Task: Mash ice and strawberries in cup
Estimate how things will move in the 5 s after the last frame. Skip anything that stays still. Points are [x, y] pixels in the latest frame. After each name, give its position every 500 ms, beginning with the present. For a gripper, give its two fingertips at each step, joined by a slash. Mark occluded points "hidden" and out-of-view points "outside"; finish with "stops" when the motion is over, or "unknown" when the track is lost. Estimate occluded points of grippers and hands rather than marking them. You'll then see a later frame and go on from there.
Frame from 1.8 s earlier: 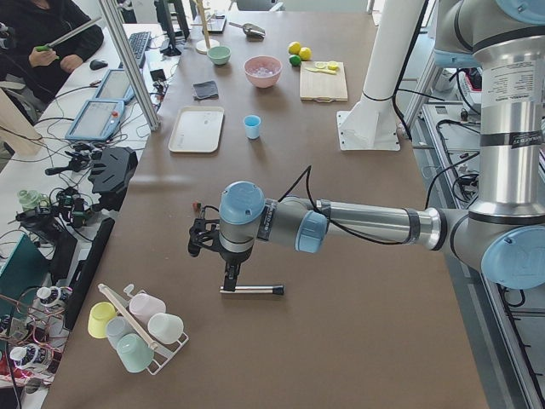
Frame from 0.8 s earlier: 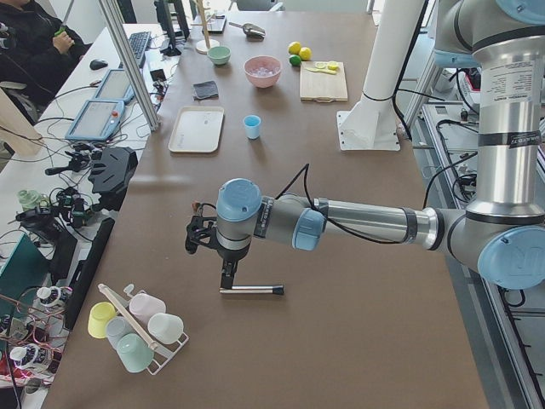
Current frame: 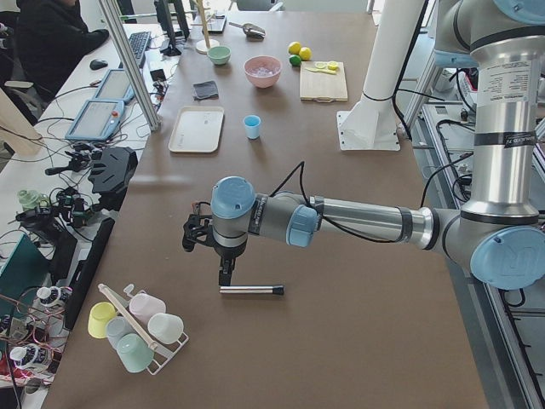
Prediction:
robot's left gripper: [226, 280]/[232, 250] [226, 284]/[230, 254] [223, 280]/[228, 250] [221, 279]/[227, 249] [219, 277]/[225, 248] [213, 271]/[218, 242] [207, 264]/[213, 235] [205, 258]/[212, 229] stops
robot's right gripper: [272, 3]/outside [262, 5]/outside [247, 17]/[243, 9] [244, 27]/[241, 18] [243, 34]/[240, 26] [247, 50]/[245, 43] [258, 66]/[257, 58] [261, 68]/[260, 60] [262, 69]/[261, 62] [265, 66]/[264, 58] [269, 67]/[268, 59]

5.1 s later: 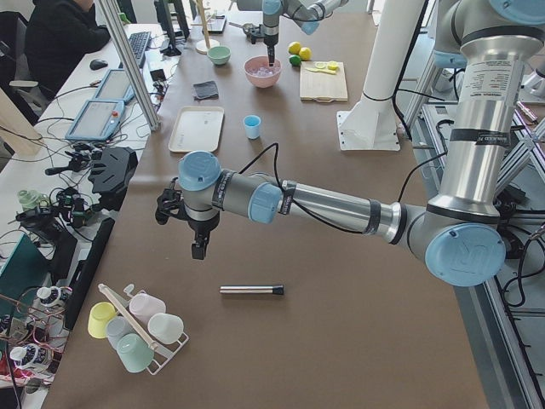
robot's right gripper: [270, 67]/[269, 58] [273, 69]/[272, 61] [275, 71]/[274, 64] [276, 72]/[275, 66] [276, 72]/[276, 67] [276, 71]/[275, 67] [267, 66]/[267, 62] [251, 78]/[251, 75] [238, 110]/[239, 107] [238, 115]/[239, 112] [244, 118]/[245, 116]

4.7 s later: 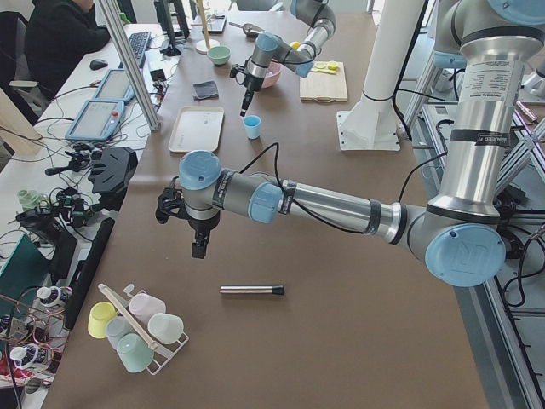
robot's right gripper: [241, 117]/[241, 114] [245, 118]/[245, 116] [247, 112]/[249, 104] [250, 80]/[251, 71] [257, 61]/[257, 51] [261, 63]/[261, 51] [268, 68]/[265, 56] [270, 66]/[267, 54] [272, 68]/[269, 55] [273, 69]/[270, 57] [274, 70]/[272, 62]

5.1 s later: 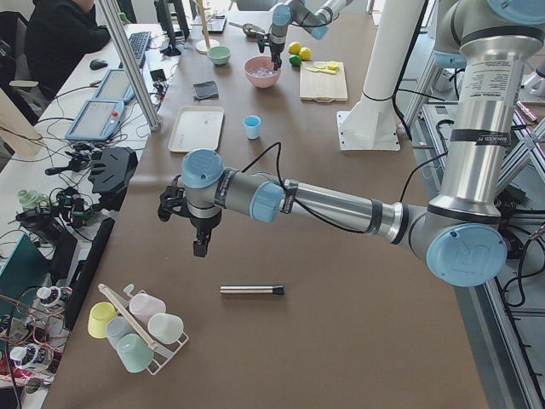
clear ice cube: hidden hidden hidden hidden [267, 66] [261, 78] [254, 93] [247, 108] hidden hidden hidden
robot's right gripper: [274, 70]/[272, 63] [275, 71]/[272, 63] [275, 70]/[273, 64] [274, 68]/[273, 64] [268, 66]/[266, 62] [256, 73]/[255, 69] [247, 97]/[248, 94] [244, 110]/[246, 107] [245, 115]/[247, 111] [245, 113]/[248, 104] [246, 90]/[241, 81]

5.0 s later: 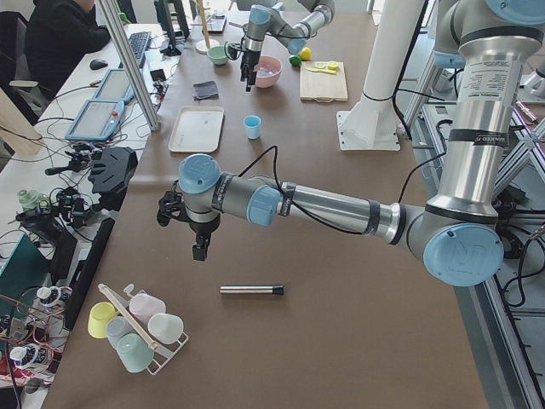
robot's right gripper: [246, 91]/[241, 82] [245, 74]/[235, 66] [254, 71]/[242, 64] [258, 74]/[248, 69] stops

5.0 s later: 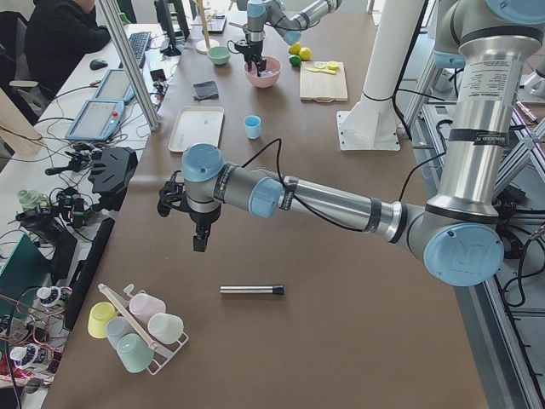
robot's right gripper: [257, 78]/[249, 72] [258, 80]/[250, 74] [255, 78]/[251, 75] [253, 70]/[249, 68] [255, 82]/[252, 79] [255, 109]/[253, 105] [257, 116]/[255, 112] [253, 117]/[251, 113] [253, 118]/[250, 113] [253, 116]/[248, 104] [238, 79]/[234, 70]

